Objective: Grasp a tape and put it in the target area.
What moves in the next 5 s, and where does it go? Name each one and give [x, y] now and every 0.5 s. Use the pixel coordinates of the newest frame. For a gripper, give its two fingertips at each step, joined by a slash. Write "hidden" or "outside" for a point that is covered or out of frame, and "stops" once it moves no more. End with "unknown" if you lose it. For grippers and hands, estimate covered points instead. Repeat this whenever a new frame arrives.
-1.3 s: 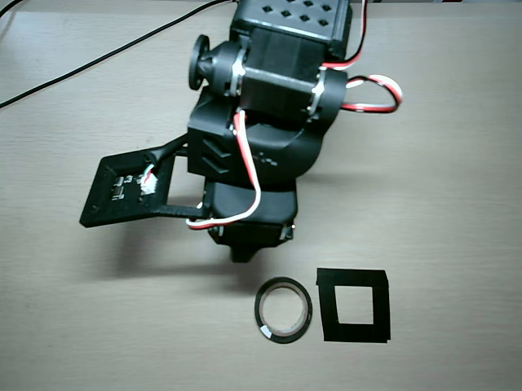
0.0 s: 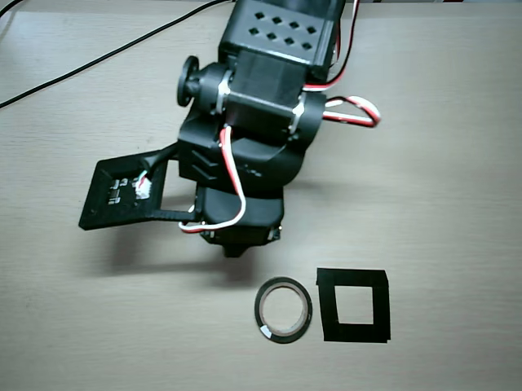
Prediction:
black tape roll: [283, 310] [283, 310] [283, 310] [283, 310] [283, 310] [286, 311] [316, 314] [366, 318] [360, 314] stops
black robot gripper: [232, 257]/[234, 248] [250, 273]/[246, 256] [267, 290]/[258, 263] [284, 307]/[270, 270] [281, 303]/[270, 276] [281, 294]/[275, 278] [309, 295]/[302, 282] [355, 298]/[347, 287] [350, 296]/[342, 284] [356, 307]/[339, 282] [279, 316]/[271, 299]

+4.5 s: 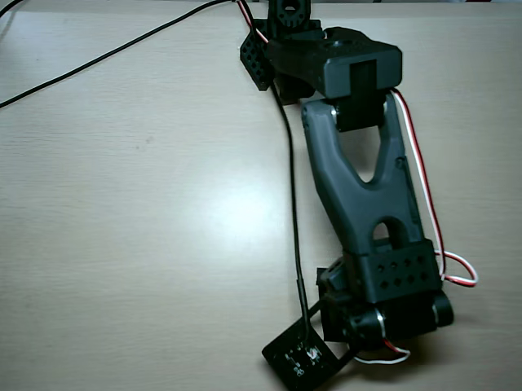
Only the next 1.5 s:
black robot gripper: [356, 307]/[339, 282] [279, 316]/[271, 299] [201, 326]/[202, 315] [169, 314]/[172, 305]

